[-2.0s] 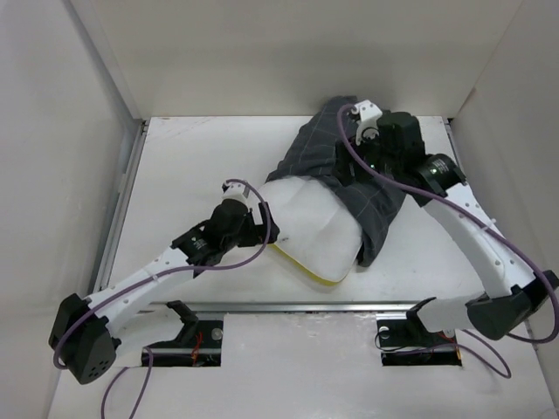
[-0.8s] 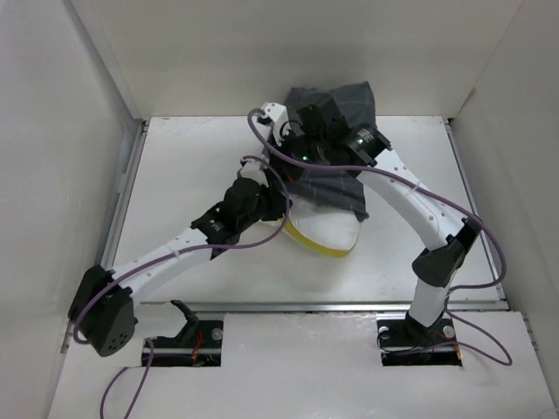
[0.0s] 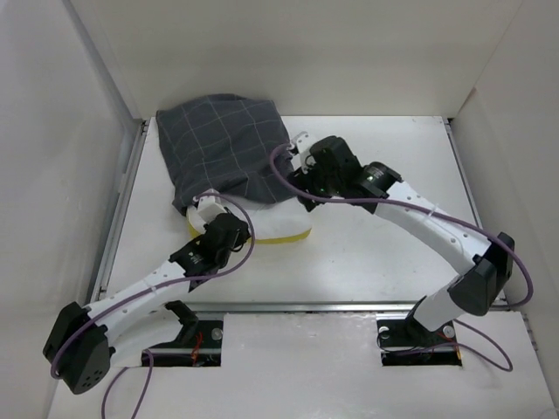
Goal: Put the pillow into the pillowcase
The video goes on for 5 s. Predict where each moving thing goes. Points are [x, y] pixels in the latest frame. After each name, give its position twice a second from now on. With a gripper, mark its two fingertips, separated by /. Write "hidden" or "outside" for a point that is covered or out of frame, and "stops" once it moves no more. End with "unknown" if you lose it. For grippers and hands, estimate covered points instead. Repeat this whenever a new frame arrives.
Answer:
white pillow with yellow edge: [239, 186] [235, 186] [253, 196] [307, 220] [321, 227] [321, 227] [314, 210] [312, 196] [322, 205] [325, 216] [333, 213]
dark grey checked pillowcase: [225, 149] [224, 149] [257, 170] [343, 222] [367, 238] [367, 239] [354, 216] [345, 194] [351, 199] [357, 209] [364, 202]
robot's left gripper: [244, 223]/[245, 222] [234, 223]/[235, 222] [226, 208]/[227, 208] [245, 206]/[261, 195] [239, 202]/[266, 190] [271, 190]/[295, 190] [286, 184]/[287, 184] [279, 153]/[291, 157] [256, 195]/[278, 195] [248, 243]/[262, 240] [280, 253]/[281, 253]
robot's right gripper: [299, 198]/[315, 185] [269, 191]/[276, 183] [290, 197]/[290, 197] [310, 241]/[329, 229] [289, 186]/[315, 179] [310, 180]/[327, 178] [295, 163]/[295, 163] [257, 135]/[257, 135] [283, 138]/[298, 137] [279, 206]/[298, 195] [295, 220]/[295, 220]

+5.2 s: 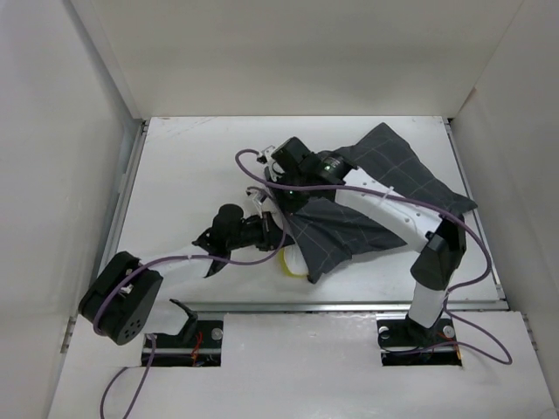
white pillow with yellow edge: [337, 212] [327, 183] [323, 186] [322, 186] [323, 185] [333, 174] [344, 177] [353, 186] [354, 187] [351, 185] [313, 181]
dark grey checked pillowcase: [367, 199] [355, 173] [349, 172] [348, 172] [349, 171] [357, 161] [371, 173] [372, 180] [372, 181] [370, 181] [312, 172]
robot's left gripper: [294, 239]/[295, 239] [307, 198]/[307, 198] [274, 219]/[291, 220] [262, 245]/[276, 243] [287, 230]/[292, 230] [305, 209]/[306, 209] [315, 198]/[322, 198] [262, 210]/[283, 207] [272, 175]/[296, 172] [295, 186]/[296, 186] [276, 236]/[298, 240]
robot's right gripper: [280, 211]/[280, 211] [273, 183]/[273, 183] [262, 202]/[283, 189] [315, 240]/[336, 231] [308, 247]/[326, 239] [296, 229]/[296, 229] [277, 227]/[279, 223] [310, 224]/[331, 210] [338, 218]/[365, 220] [338, 208]/[364, 211] [347, 186]/[374, 186]

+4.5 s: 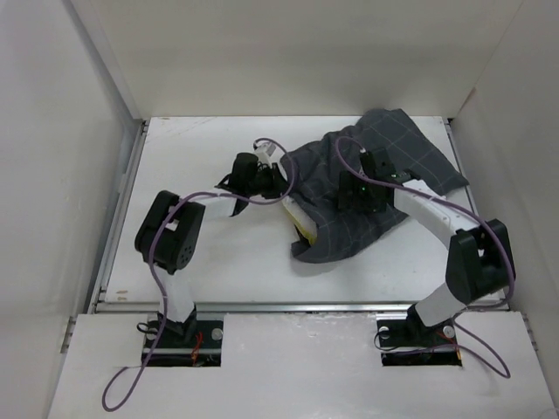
white pillow with yellow edge: [351, 185] [308, 181] [308, 181] [308, 181] [305, 178] [302, 175] [300, 173] [302, 176] [292, 180] [260, 189] [266, 189]
dark grey checked pillowcase: [369, 181] [306, 171] [306, 171] [306, 171] [305, 171] [303, 173] [302, 170] [303, 170] [291, 176] [254, 183] [261, 178]
robot's left gripper: [293, 190]/[294, 190] [272, 233]/[295, 237] [232, 237]/[258, 227] [229, 239]/[255, 228] [230, 237]/[256, 226] [246, 209]/[271, 204] [253, 208]/[278, 203] [275, 195]/[278, 194] [241, 212]/[242, 211] [219, 243]/[238, 235] [232, 236]/[245, 230]
robot's right gripper: [338, 206]/[364, 209] [347, 185]/[375, 185] [284, 253]/[302, 233] [278, 232]/[296, 220] [288, 191]/[288, 191] [289, 174]/[289, 174] [284, 155]/[284, 155] [286, 166]/[286, 166] [280, 180]/[280, 180] [255, 202]/[265, 198] [256, 199]/[265, 186]

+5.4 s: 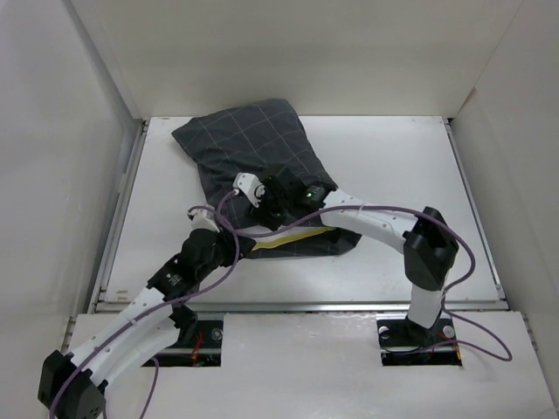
white pillow with yellow edge: [266, 189] [269, 188] [289, 188] [289, 188] [289, 188] [289, 188] [289, 188] [307, 187] [336, 187] [342, 188] [324, 188]
dark grey checked pillowcase: [261, 178] [264, 178] [287, 182] [287, 182] [287, 182] [287, 182] [287, 182] [302, 180] [326, 178] [333, 180] [312, 185]
robot's left gripper: [244, 245]/[253, 241] [251, 228]/[254, 227] [245, 219]/[256, 212] [240, 222]/[251, 217] [244, 235]/[262, 231] [240, 219]/[266, 220] [252, 232]/[281, 239] [283, 236]/[284, 237] [356, 210]/[375, 224] [275, 134]/[303, 137] [277, 172]/[281, 172]
robot's right gripper: [261, 223]/[266, 210] [252, 222]/[252, 222] [263, 227]/[271, 220] [294, 206]/[310, 198] [295, 263]/[307, 252] [295, 223]/[295, 223] [332, 172]/[332, 172] [355, 200]/[355, 200] [376, 191]/[392, 192] [370, 207]/[397, 218] [349, 209]/[375, 215]

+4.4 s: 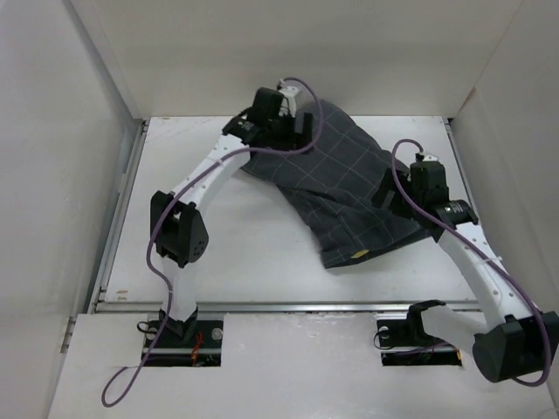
white pillow with yellow edge: [347, 188] [329, 188] [310, 188] [303, 188] [303, 188] [303, 188] [303, 188] [303, 188] [303, 188] [306, 182] [329, 181]
dark grey checked pillowcase: [338, 179] [317, 184] [295, 188] [286, 190] [286, 190] [286, 190] [286, 190] [286, 190] [285, 190] [287, 186] [309, 186]
robot's left gripper: [286, 144]/[314, 149] [287, 164]/[291, 164] [244, 203]/[255, 201] [266, 188]/[271, 188] [265, 194]/[268, 194] [266, 195]/[268, 195] [265, 196]/[267, 196] [264, 196]/[265, 196] [264, 196]/[265, 196] [258, 194]/[259, 194] [241, 187]/[242, 186]
robot's right gripper: [373, 199]/[401, 208] [355, 213]/[380, 221] [326, 177]/[350, 178] [381, 180]/[401, 191] [372, 209]/[389, 217] [341, 187]/[357, 188] [341, 188]/[357, 189] [356, 213]/[371, 217] [334, 209]/[342, 209] [350, 199]/[350, 199] [406, 194]/[407, 194]

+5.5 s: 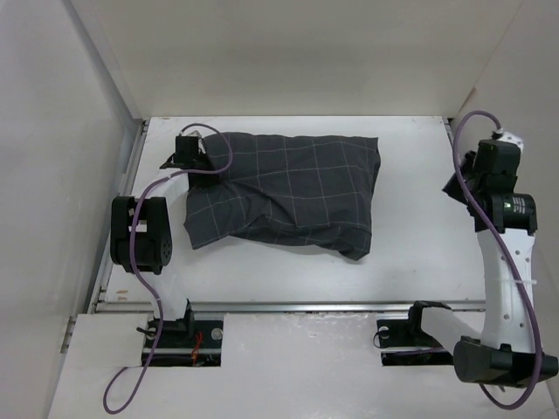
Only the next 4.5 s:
white pillow with yellow edge: [300, 189] [298, 189] [298, 189] [292, 189] stops
dark grey checked pillowcase: [284, 190] [281, 190] [281, 190] [273, 189] stops
robot's left gripper: [218, 181]/[219, 180] [222, 167]/[231, 164] [246, 190]/[259, 187] [301, 186]/[317, 192] [312, 201]/[327, 207] [316, 211]/[317, 212] [316, 212]/[317, 213] [318, 215]/[319, 215] [314, 215]/[315, 215] [293, 202]/[308, 206]
robot's right gripper: [450, 182]/[456, 186] [373, 192]/[388, 198] [358, 219]/[364, 221] [340, 183]/[340, 183] [312, 188]/[315, 189] [329, 172]/[344, 174] [340, 213]/[350, 213] [318, 197]/[327, 198] [311, 177]/[325, 178] [330, 178]/[330, 178]

